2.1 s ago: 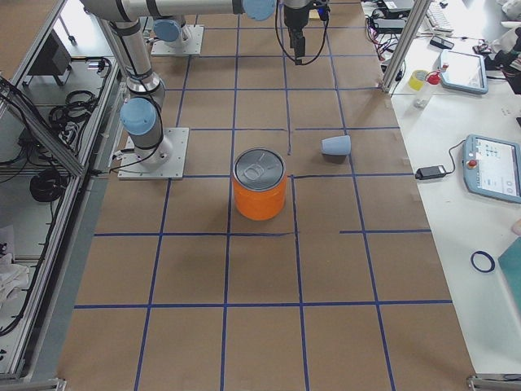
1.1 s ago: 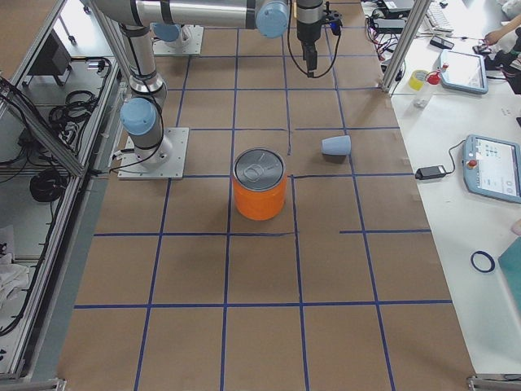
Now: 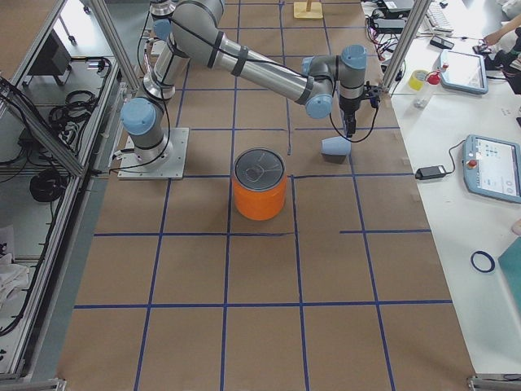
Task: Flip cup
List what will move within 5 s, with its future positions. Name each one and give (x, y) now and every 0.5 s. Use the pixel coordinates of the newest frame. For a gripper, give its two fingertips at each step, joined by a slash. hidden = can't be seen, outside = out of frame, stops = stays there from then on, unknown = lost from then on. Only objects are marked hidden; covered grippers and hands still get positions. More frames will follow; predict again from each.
light blue cup: (336, 146) (336, 146) (336, 146) (335, 146) (333, 145) (330, 130) (325, 106) (321, 81) (307, 70) (299, 70) (295, 72)
robot's right gripper: (347, 124)/(349, 140) (346, 135)/(347, 151) (345, 137)/(346, 154) (345, 140)/(347, 157) (343, 141)/(346, 157) (341, 134)/(343, 149) (339, 100)/(345, 113) (321, 69)/(333, 78) (301, 63)/(316, 66) (291, 67)/(307, 66) (288, 69)/(303, 68)

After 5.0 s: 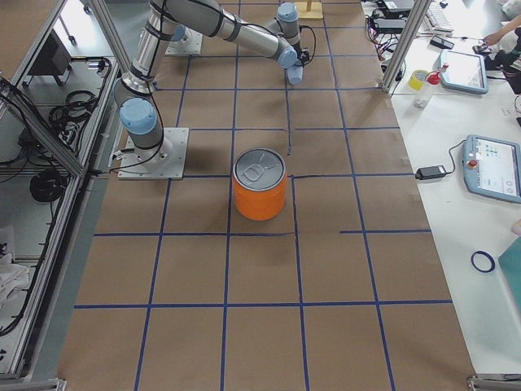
light blue cup: (295, 72) (295, 72) (295, 72) (296, 72) (297, 72) (297, 72) (297, 72) (297, 72) (297, 72) (298, 71) (301, 64)
robot's left gripper: outside outside outside outside outside/(280, 2) (291, 18)/(295, 22) (296, 42)/(302, 44) (295, 57)/(301, 59) (296, 64)/(302, 67) (298, 69)/(302, 69) (309, 62)/(310, 62)
robot's right gripper: (288, 69)/(303, 68) (287, 70)/(303, 68) (287, 69)/(304, 67) (290, 59)/(309, 57) (296, 51)/(316, 52) (302, 46)/(322, 50) (306, 44)/(321, 55) (294, 44)/(305, 58) (286, 46)/(292, 61) (288, 41)/(289, 57) (287, 42)/(288, 58)

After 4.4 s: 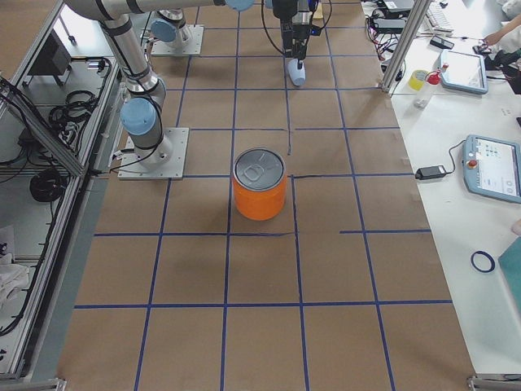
light blue cup: (297, 72) (301, 65) (304, 58) (311, 44) (317, 29) (321, 25) (318, 26) (313, 29) (309, 31) stops
robot's left gripper: (298, 69)/(301, 70) (307, 63)/(309, 63) (310, 56)/(311, 57) (318, 39)/(318, 39) (324, 22)/(324, 23) (327, 20)/(326, 21) (319, 27)/(319, 27) (315, 27)/(315, 27) (315, 26)/(315, 28) (312, 13)/(312, 23) outside

